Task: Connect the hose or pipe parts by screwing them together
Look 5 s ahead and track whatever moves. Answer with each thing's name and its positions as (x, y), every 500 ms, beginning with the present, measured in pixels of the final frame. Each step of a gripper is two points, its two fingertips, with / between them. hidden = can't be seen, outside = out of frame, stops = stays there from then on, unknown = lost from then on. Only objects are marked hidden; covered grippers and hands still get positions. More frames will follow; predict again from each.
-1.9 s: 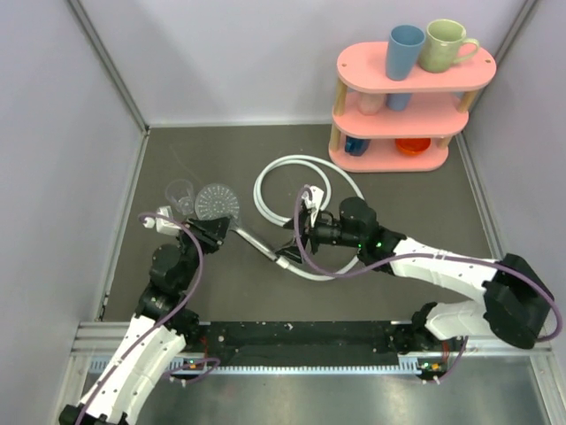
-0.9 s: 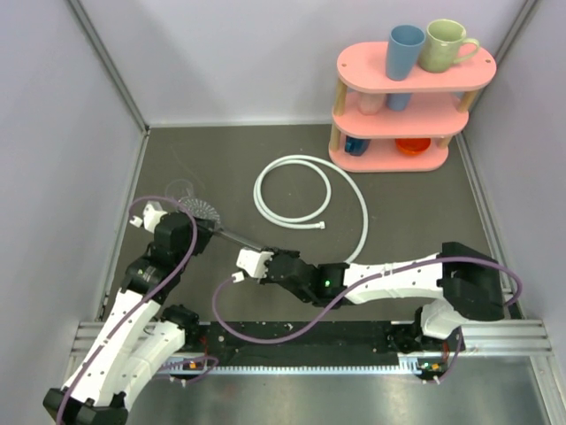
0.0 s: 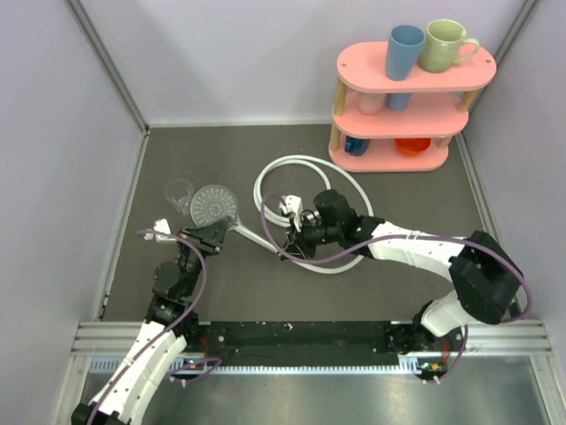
grey shower head: (228, 219) (228, 221) (218, 225) (218, 224) (222, 224) (227, 223) (223, 229) (218, 235) (225, 227) (231, 219) (237, 218)
robot's left gripper: (227, 218)/(229, 217) (224, 223)/(227, 219) (205, 227)/(209, 221) (208, 230)/(211, 223) (222, 218)/(223, 216) (226, 218)/(228, 216) (211, 230)/(215, 224) (205, 238)/(209, 231) (209, 235)/(212, 228) (232, 220)/(235, 217) (234, 213)/(236, 212)
robot's right gripper: (279, 256)/(280, 253) (276, 258)/(285, 230) (273, 260)/(282, 233) (273, 247)/(275, 243) (279, 250)/(280, 246) (277, 263)/(281, 245) (276, 263)/(287, 230) (273, 268)/(277, 243) (271, 252)/(272, 248) (284, 248)/(286, 244) (282, 254)/(282, 247)

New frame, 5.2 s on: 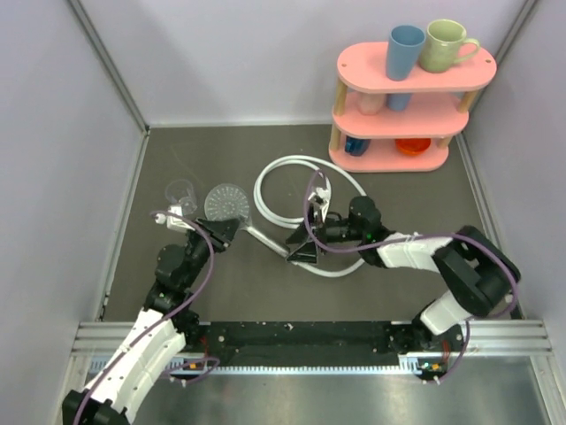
grey shower head: (240, 219) (227, 223) (229, 226) (231, 228) (233, 224) (233, 221) (224, 224) (224, 228) (228, 227) stops
robot's left gripper: (237, 218)/(240, 216) (221, 226)/(225, 220) (218, 233)/(221, 226) (221, 239)/(223, 233) (233, 223)/(235, 221) (234, 222)/(237, 221) (212, 223)/(215, 216) (212, 235)/(215, 228) (223, 230)/(225, 225) (232, 218)/(234, 217) (225, 228)/(228, 224)
robot's right gripper: (285, 257)/(286, 241) (277, 267)/(289, 235) (280, 262)/(289, 238) (276, 253)/(278, 246) (281, 255)/(283, 247) (275, 263)/(281, 238) (283, 266)/(294, 235) (278, 251)/(279, 245) (283, 249)/(284, 245) (281, 263)/(281, 260) (277, 250)/(290, 223)

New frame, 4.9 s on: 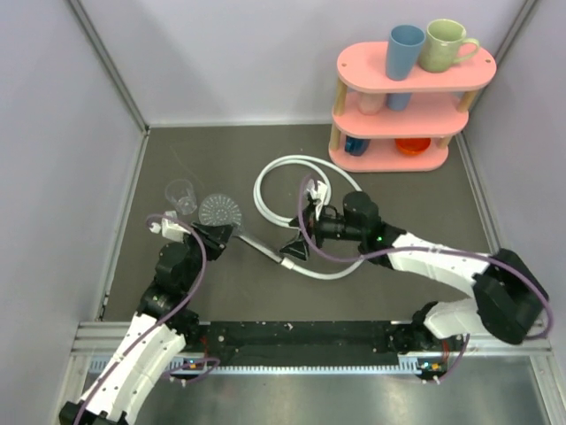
grey shower head: (234, 226) (224, 237) (222, 242) (227, 227) (229, 224) (228, 228) (221, 237) (220, 240) (226, 228) (224, 215) (232, 230)
robot's left gripper: (230, 227)/(233, 224) (214, 239)/(218, 233) (214, 246)/(217, 239) (220, 236)/(223, 231) (226, 217)/(229, 216) (220, 232)/(224, 228) (210, 240)/(213, 233) (211, 245)/(214, 237) (222, 234)/(224, 229) (223, 215)/(225, 215) (227, 231)/(231, 228)
robot's right gripper: (278, 249)/(288, 225) (277, 270)/(288, 238) (273, 267)/(276, 256) (276, 256)/(278, 251) (275, 257)/(276, 253) (279, 250)/(289, 226) (278, 264)/(289, 231) (278, 257)/(280, 250) (284, 252)/(285, 247) (277, 256)/(278, 253) (281, 256)/(286, 234)

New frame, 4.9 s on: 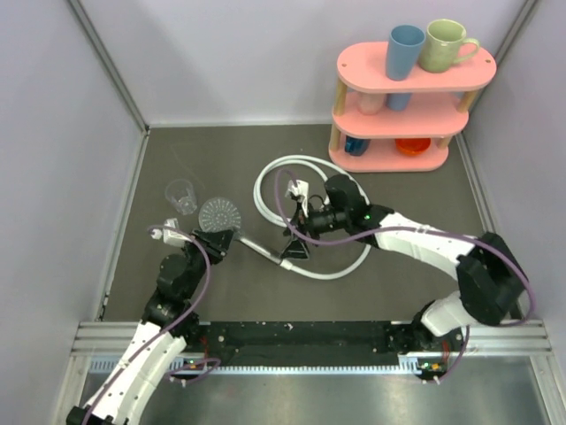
grey shower head: (233, 229) (227, 233) (224, 235) (226, 235) (232, 232) (238, 228) (240, 234) (241, 242) (240, 247) (238, 250) (236, 252)
robot's left gripper: (230, 230)/(233, 228) (217, 232)/(220, 226) (216, 239)/(220, 233) (216, 240)/(219, 233) (216, 239)/(220, 233) (236, 232)/(238, 229) (236, 231)/(239, 229) (235, 243)/(238, 240) (232, 253)/(237, 245) (219, 259)/(230, 237) (224, 218)/(243, 210)
robot's right gripper: (279, 256)/(283, 235) (278, 266)/(289, 239) (272, 269)/(282, 243) (270, 271)/(278, 248) (276, 263)/(277, 261) (289, 265)/(290, 262) (292, 271)/(301, 247) (308, 250)/(327, 229) (326, 244)/(351, 227) (340, 233)/(369, 221) (357, 225)/(385, 218)

